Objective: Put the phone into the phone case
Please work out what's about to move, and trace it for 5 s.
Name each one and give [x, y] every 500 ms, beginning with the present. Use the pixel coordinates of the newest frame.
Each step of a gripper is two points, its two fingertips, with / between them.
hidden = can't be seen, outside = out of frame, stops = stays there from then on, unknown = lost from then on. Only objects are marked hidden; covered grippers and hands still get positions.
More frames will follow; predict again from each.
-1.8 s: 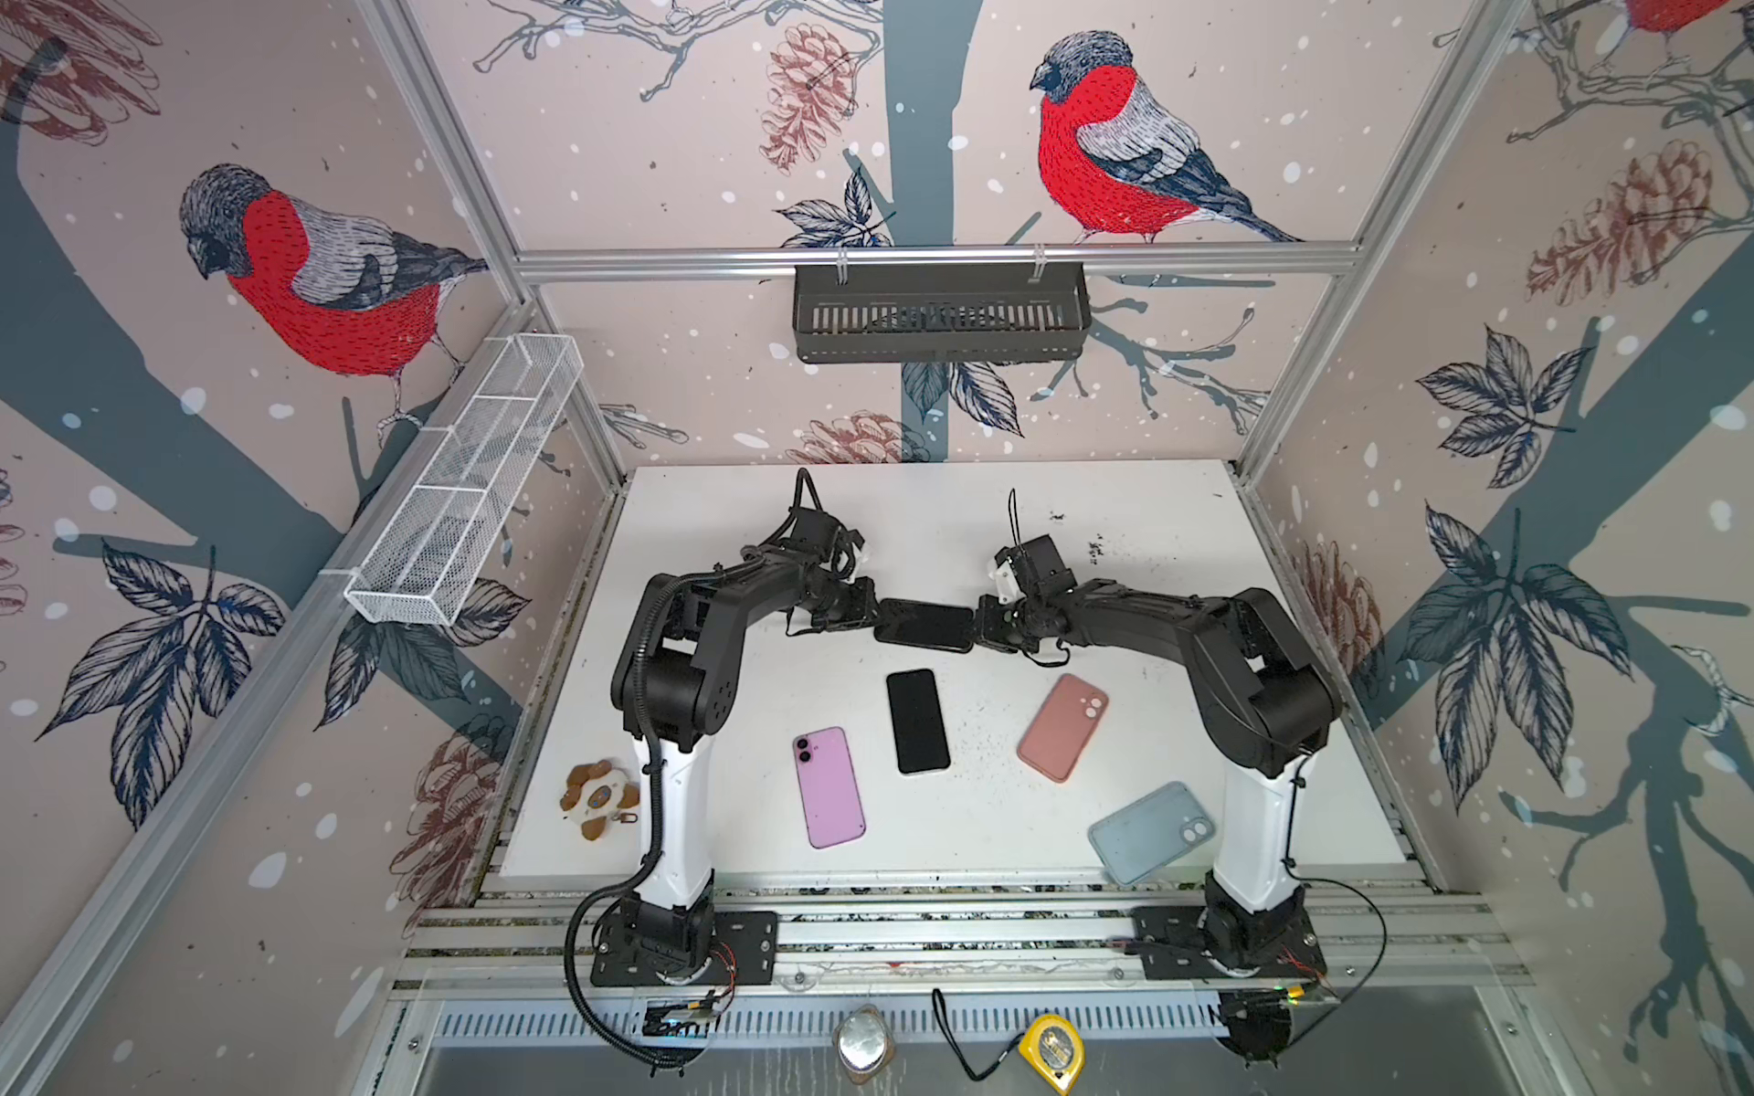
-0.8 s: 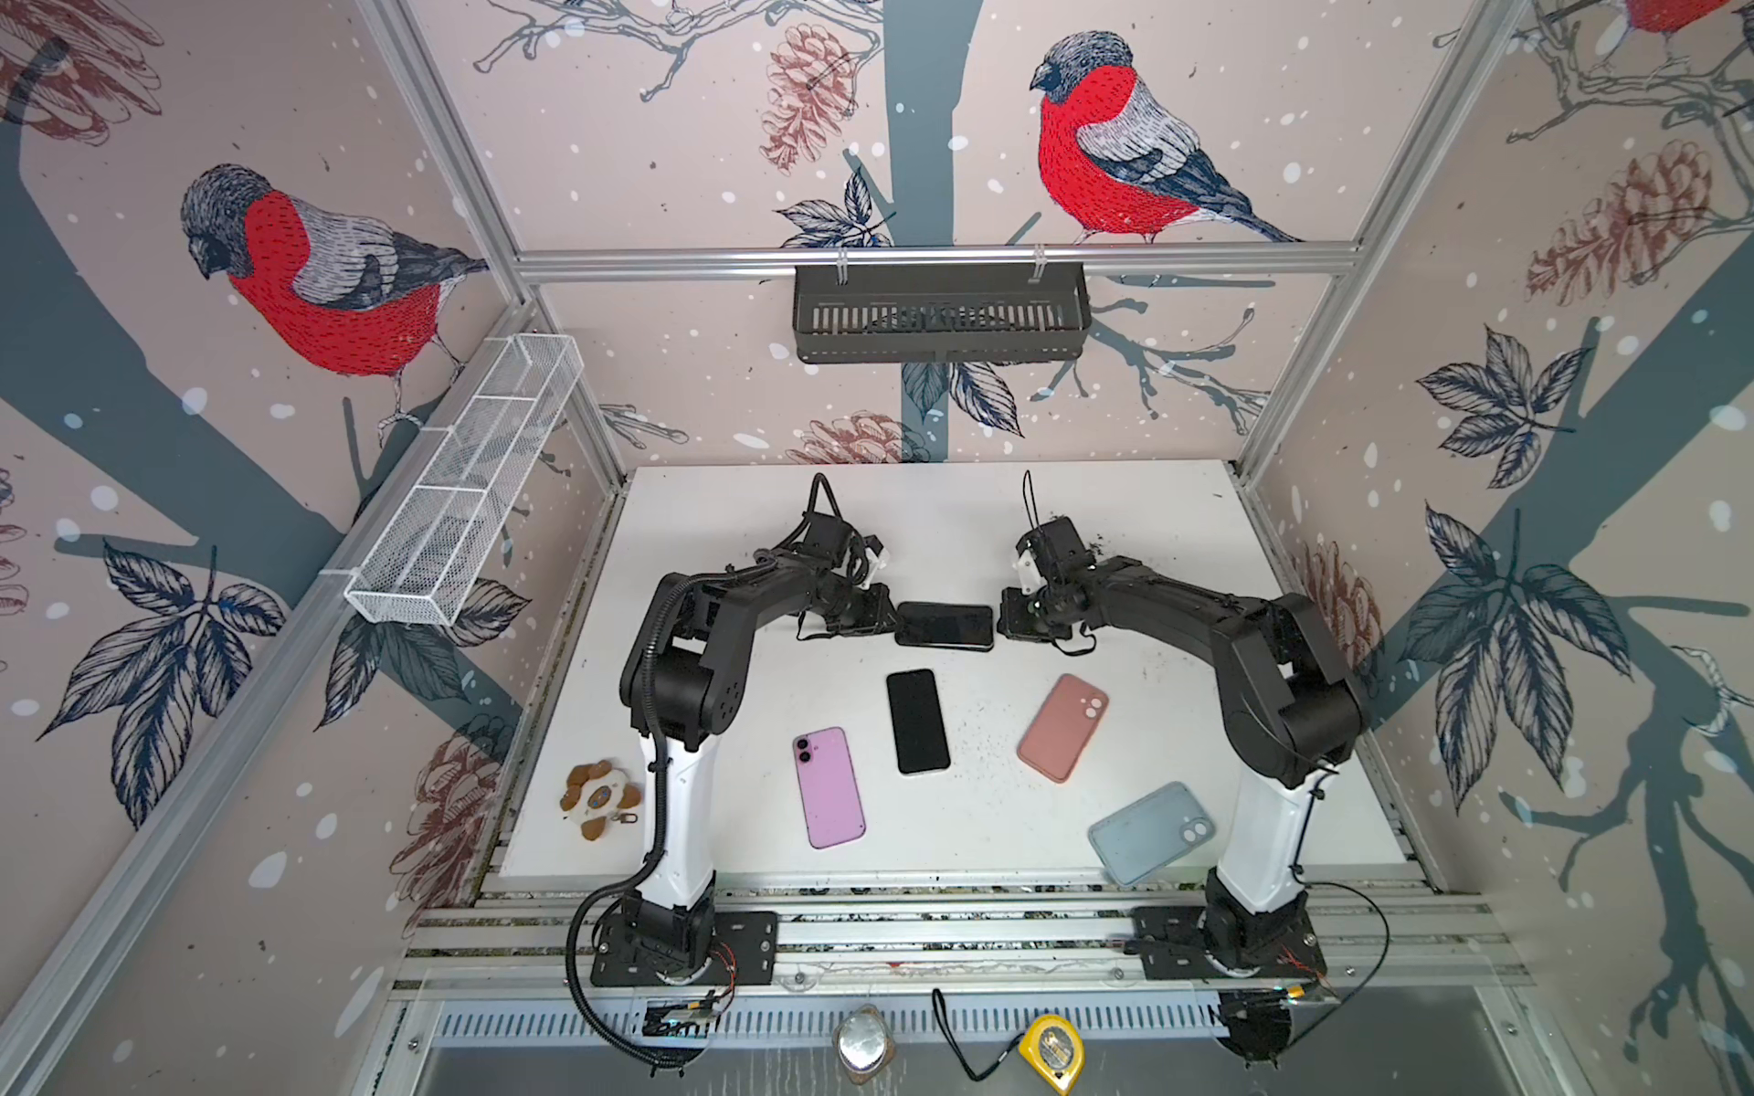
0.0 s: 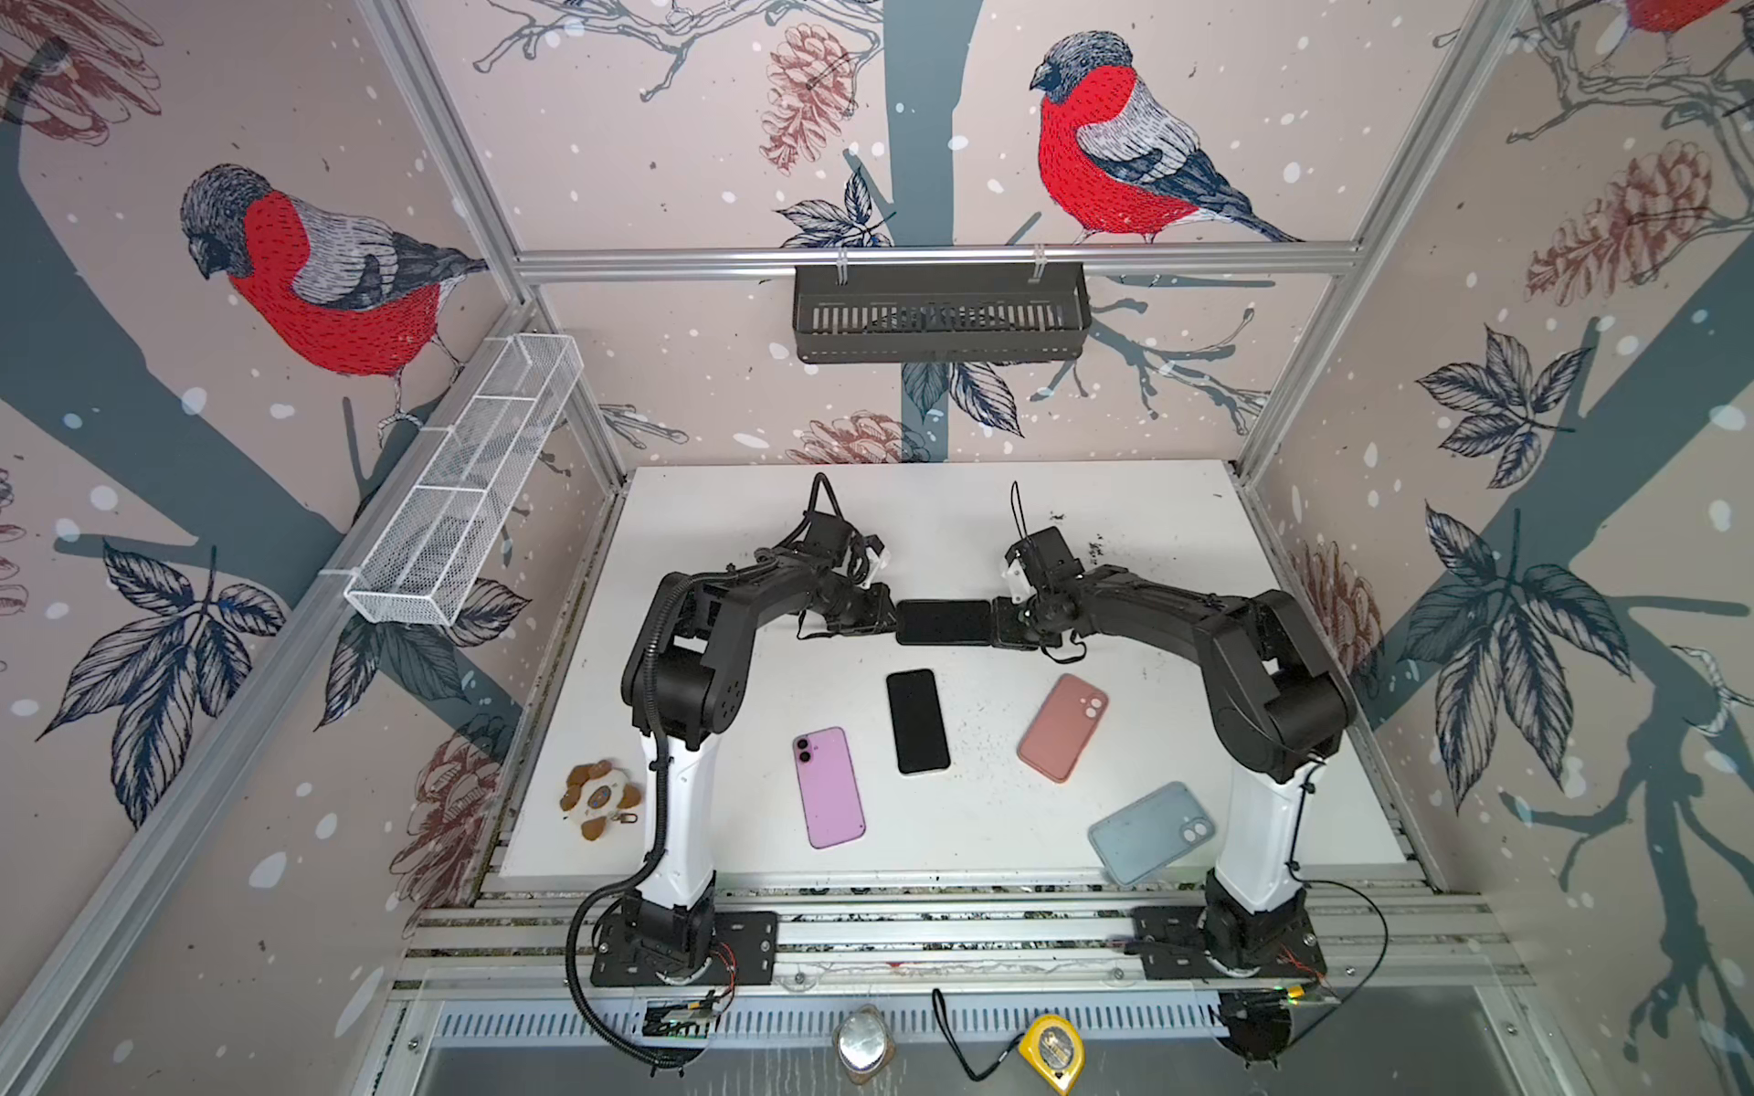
robot's right gripper: [991, 642]/[992, 642] [1002, 584]/[1009, 585] [969, 578]/[976, 578] [981, 634]/[987, 634] stops

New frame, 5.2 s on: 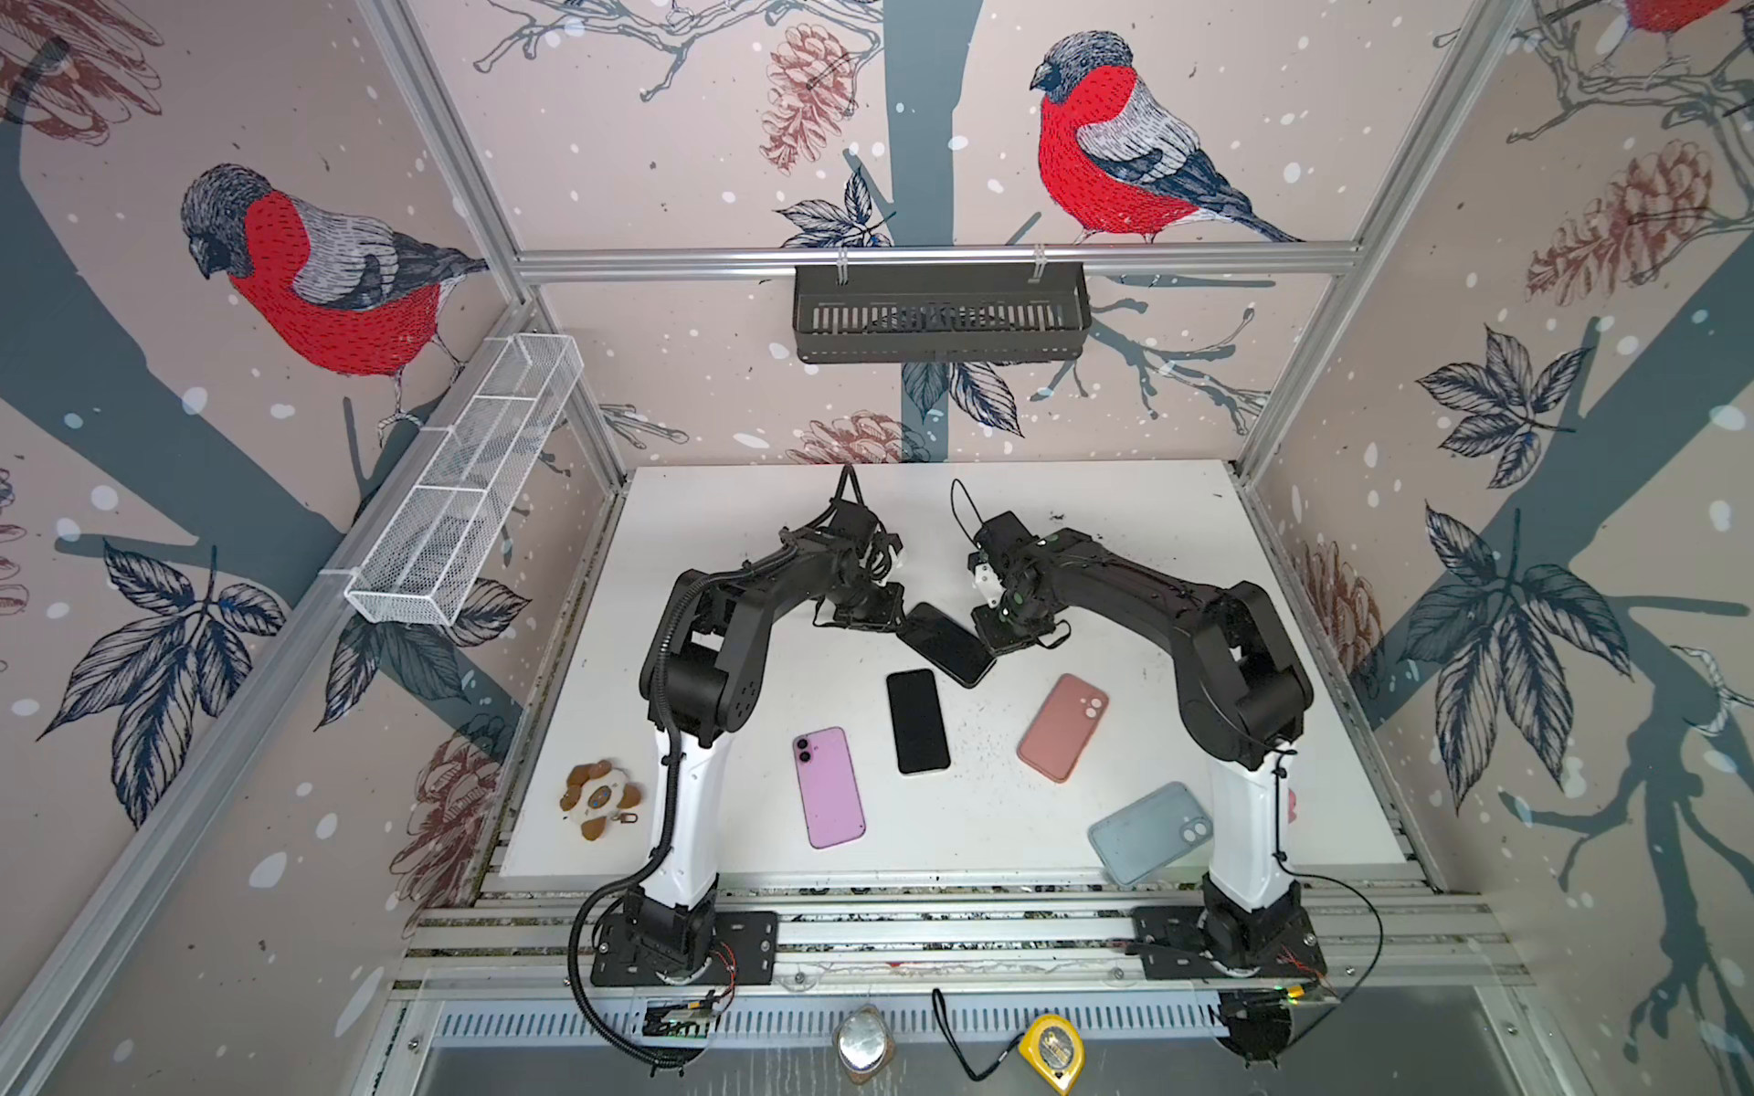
black phone in dark case: [946, 644] [946, 644] [946, 644] [946, 644] [946, 644] [946, 644] [945, 644] [943, 644] [962, 606] [978, 592] [978, 592]
robot's left gripper: [897, 629]/[905, 630] [897, 630]/[905, 630] [897, 630]/[905, 631] [897, 630]/[906, 630] [897, 630]/[906, 630] [897, 629]/[906, 630] [880, 612]/[891, 613] [867, 576]/[880, 577] stops
robot's right gripper: [988, 651]/[996, 649] [988, 661]/[995, 658] [988, 666]/[995, 663] [988, 668]/[994, 666] [988, 670]/[993, 668] [947, 644]/[952, 642] [955, 650]/[1000, 627] [943, 674]/[984, 646] [958, 636]/[998, 618] [972, 604]/[1017, 590] [1046, 670]/[1092, 678]

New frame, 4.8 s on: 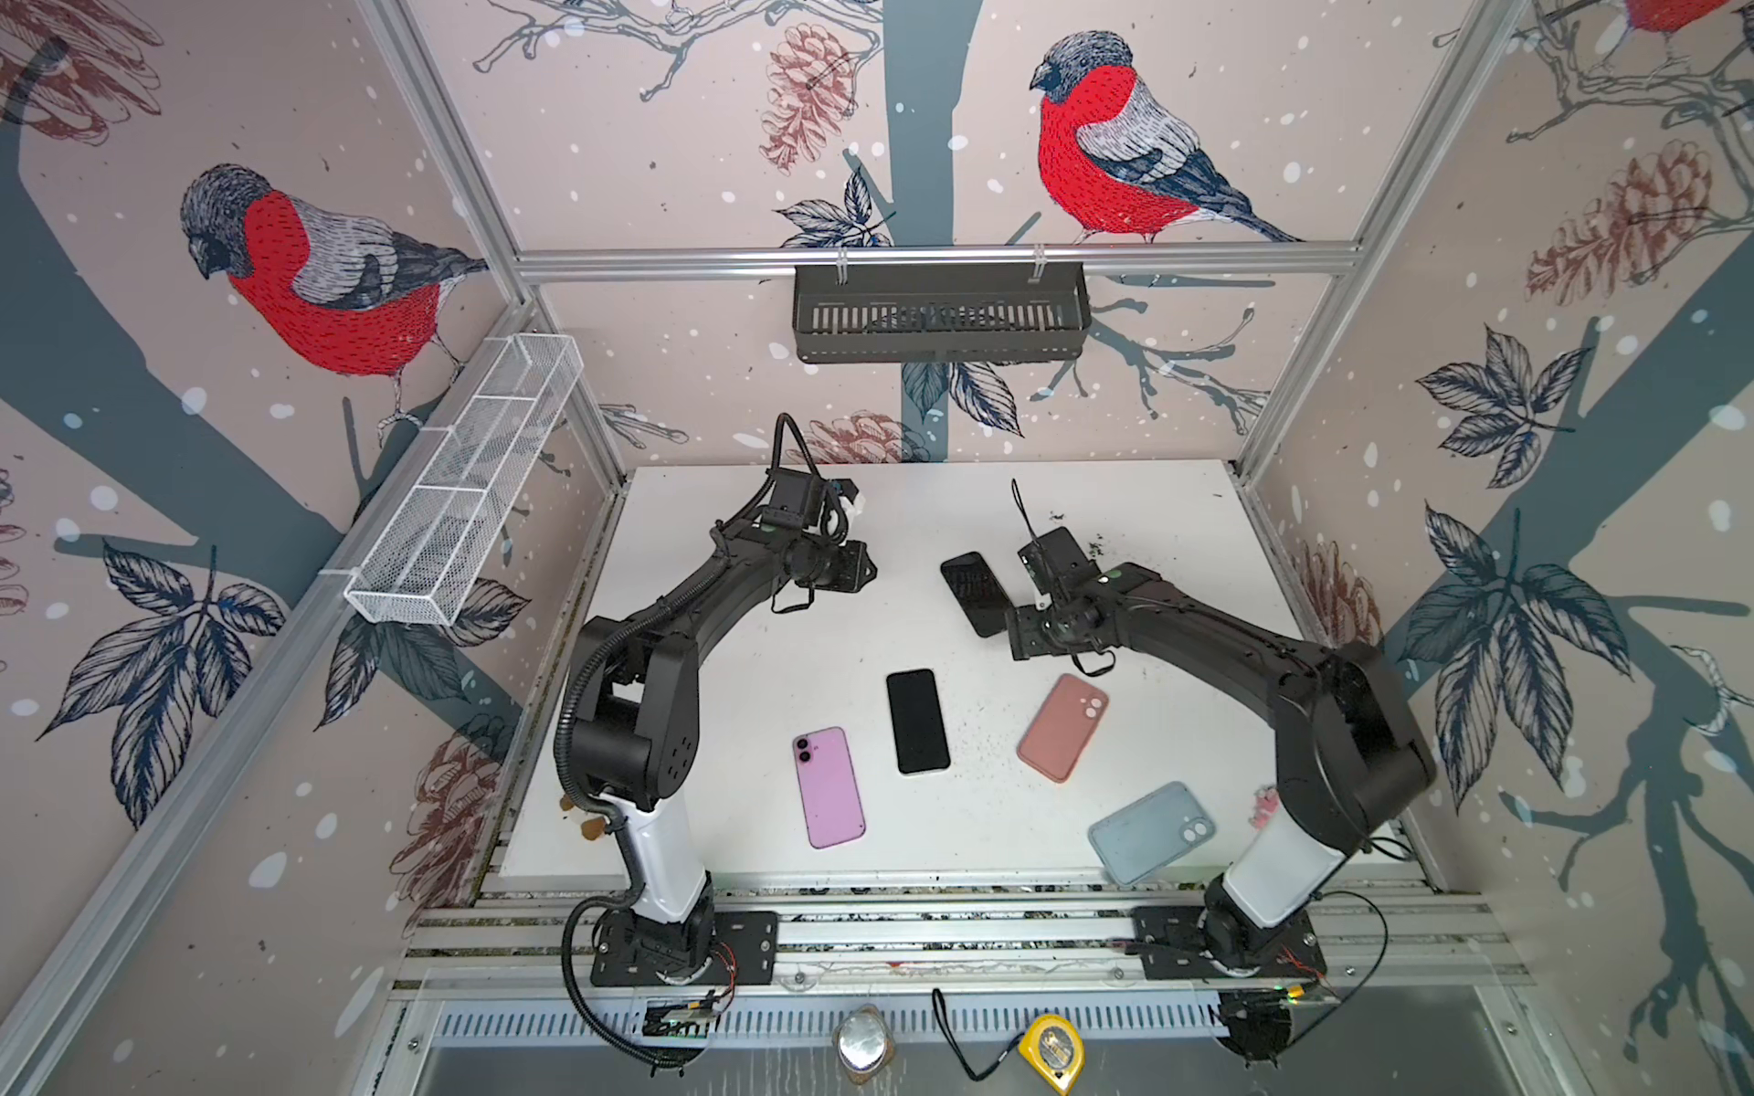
salmon pink phone case: [1061, 726] [1055, 726] [1039, 721] [1002, 707] stops
light blue phone case: [1151, 830] [1151, 830] [1151, 830] [1151, 830] [1151, 830] [1151, 830] [1151, 830] [1151, 830] [1151, 830] [1143, 817] [1121, 751]
robot's left gripper: [864, 572]/[876, 573] [864, 572]/[876, 573] [862, 569]/[873, 570] [861, 568]/[873, 569] [859, 564]/[870, 565] [835, 542]/[849, 544] [784, 516]/[849, 533] stops
robot's right gripper: [1014, 642]/[1064, 636] [1069, 717]/[1106, 728] [1063, 712]/[1065, 712] [1010, 681]/[1012, 680] [999, 686]/[1024, 668] [959, 599]/[1027, 573] [1128, 586]/[1179, 642] [1120, 720]/[1141, 760] [1119, 766]/[1137, 798] [1125, 782]/[1129, 789] [1151, 681]/[1152, 682]

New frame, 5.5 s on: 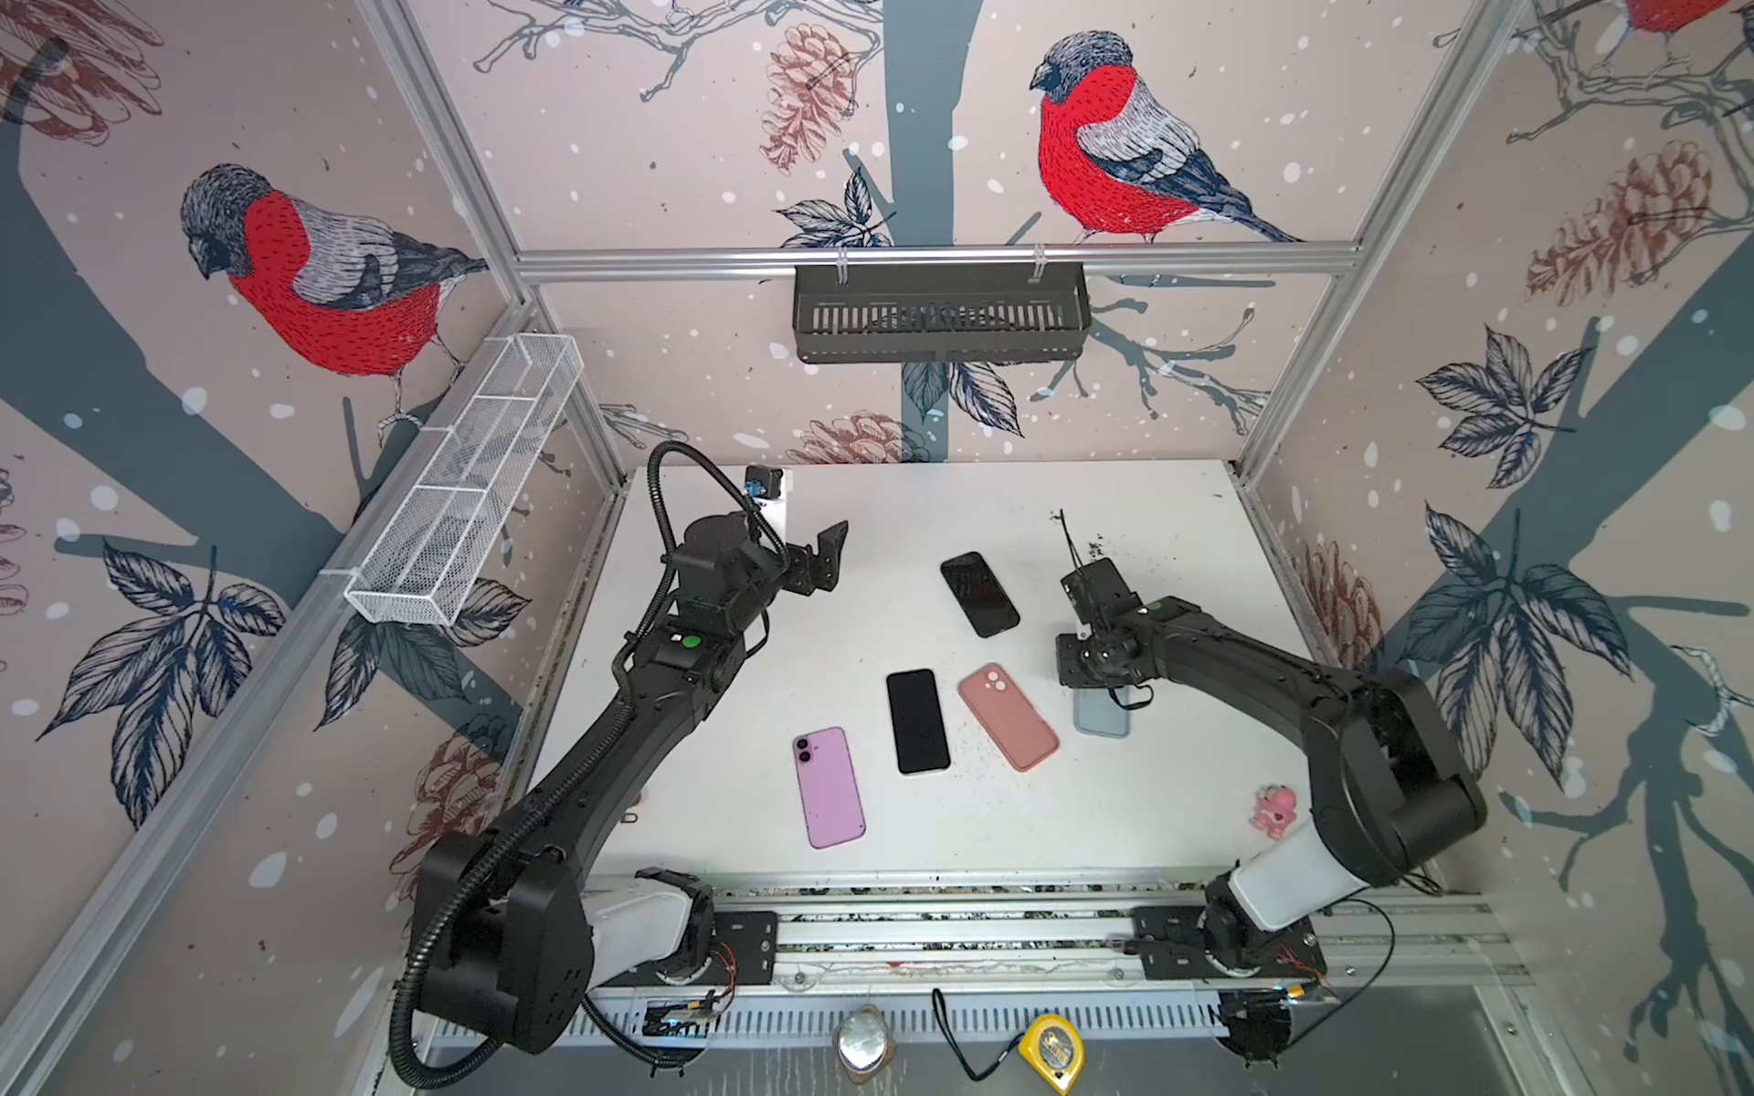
black phone: [918, 721] [918, 721] [918, 721] [918, 721] [920, 709] [962, 694] [994, 696] [997, 698] [997, 698] [997, 701] [1001, 685]
robot's right gripper: [1067, 671]/[1085, 671] [978, 684]/[1019, 676] [881, 721]/[945, 705] [894, 742]/[958, 729] [903, 742]/[953, 732] [961, 713]/[1001, 688] [998, 728]/[1033, 696] [989, 721]/[1031, 681] stops

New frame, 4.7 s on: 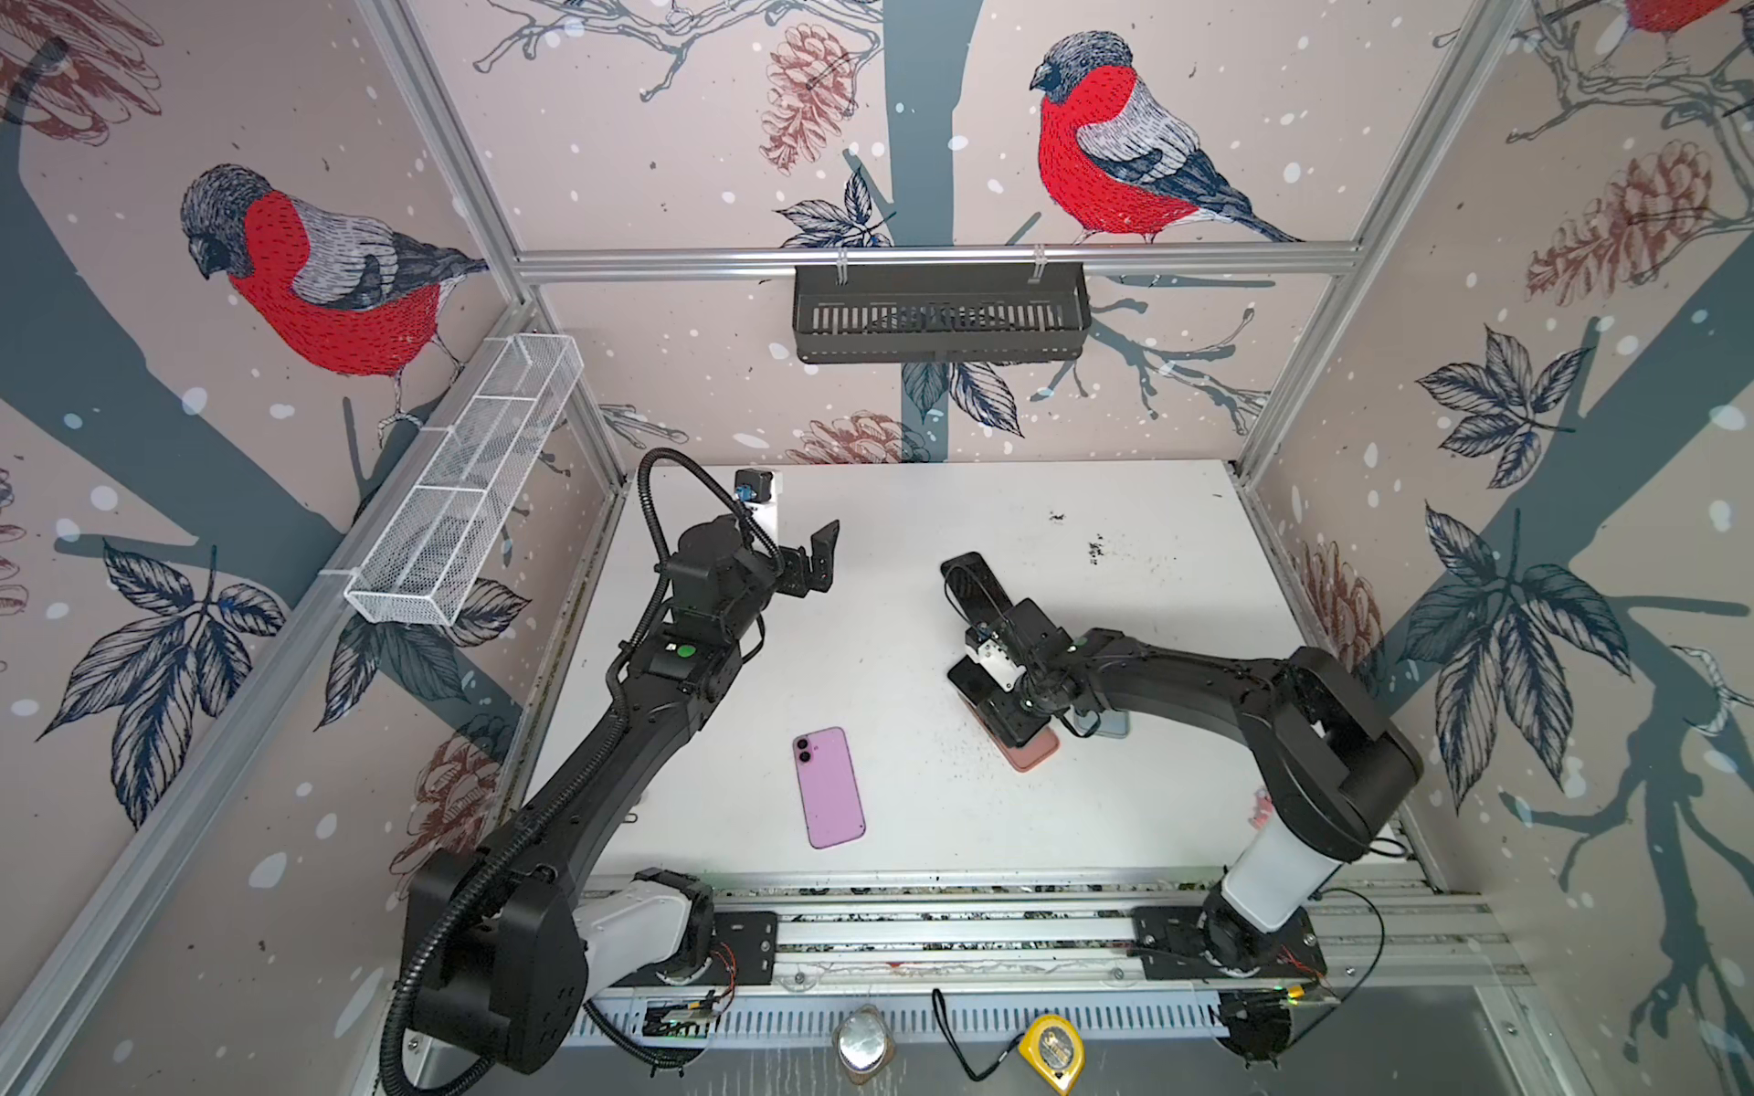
black phone: [997, 701] [1002, 677] [1006, 660] [1006, 660] [1006, 659] [995, 632] [980, 598] [970, 575] [970, 573] [1031, 543] [1073, 575]
robot's left gripper: [767, 510]/[835, 524] [779, 521]/[834, 528] [920, 558]/[937, 565] [971, 611]/[982, 615] [982, 624]/[984, 625] [944, 597]/[946, 597] [938, 561]/[937, 560] [937, 561]/[937, 560] [936, 559]/[935, 558] [929, 556]/[929, 556] [954, 620]/[967, 626]
robot's right gripper: [988, 727]/[1024, 695] [991, 695]/[1027, 665] [992, 688]/[1028, 653] [991, 682]/[1028, 647] [988, 681]/[1032, 639] [1038, 616]/[1084, 603] [1030, 596]/[1036, 603] [1003, 601]/[1003, 606] [998, 592]/[998, 594] [1042, 571]/[1043, 572] [1121, 612]/[1124, 613]

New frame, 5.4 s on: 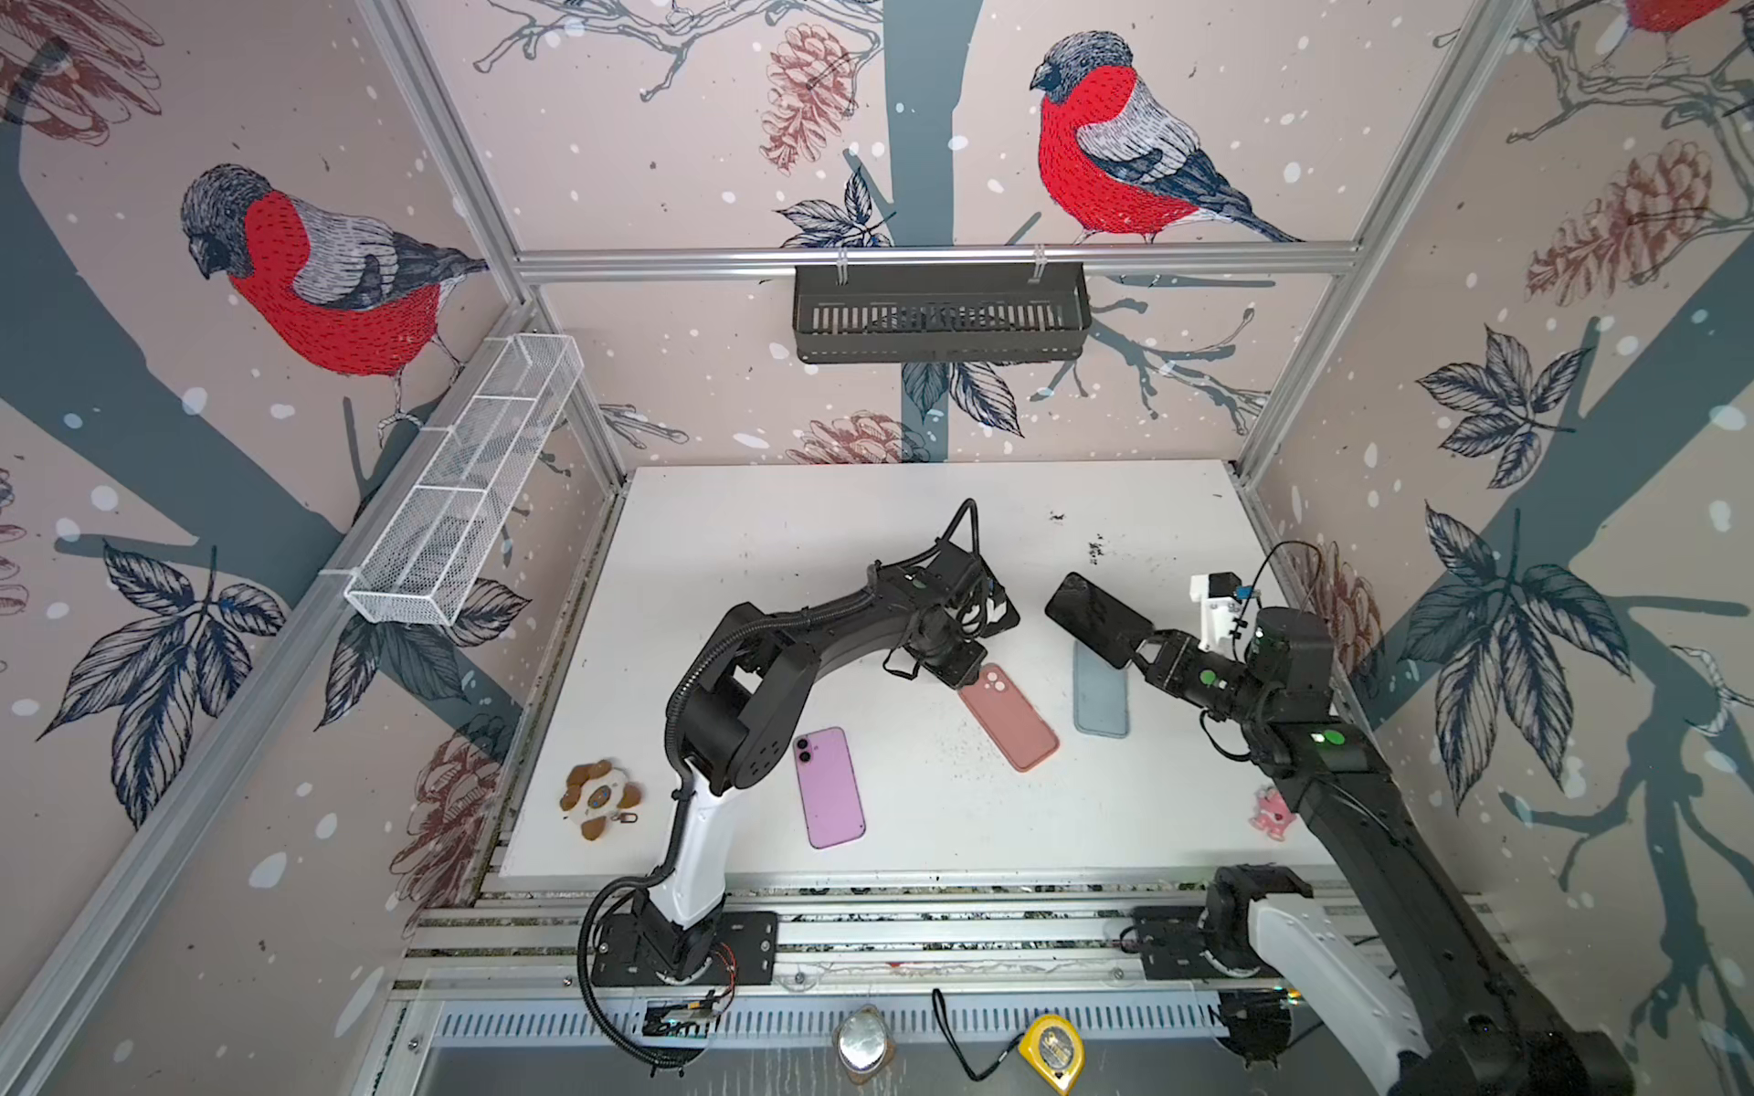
black phone: [1102, 622] [1099, 625] [1055, 649] [1006, 649] [990, 659] [983, 665] stops
salmon pink phone case: [1009, 715] [997, 707] [959, 666] [959, 669] [959, 669] [962, 669] stops
robot's left gripper: [963, 670]/[976, 679] [953, 670]/[958, 674] [911, 650]/[914, 651] [906, 633]/[923, 637] [913, 634]/[929, 632] [915, 641]/[932, 638] [925, 649]/[942, 646] stops
robot's right gripper: [1120, 636]/[1123, 638] [1118, 640]/[1121, 642] [1077, 663]/[1079, 665] [1028, 661]/[1031, 663] [1012, 668]/[1014, 671] [1004, 674]/[1007, 678] [1006, 684]/[1010, 692] [999, 680]/[1003, 688] [987, 686]/[992, 694] [995, 668]/[999, 674] [995, 688]/[999, 693]

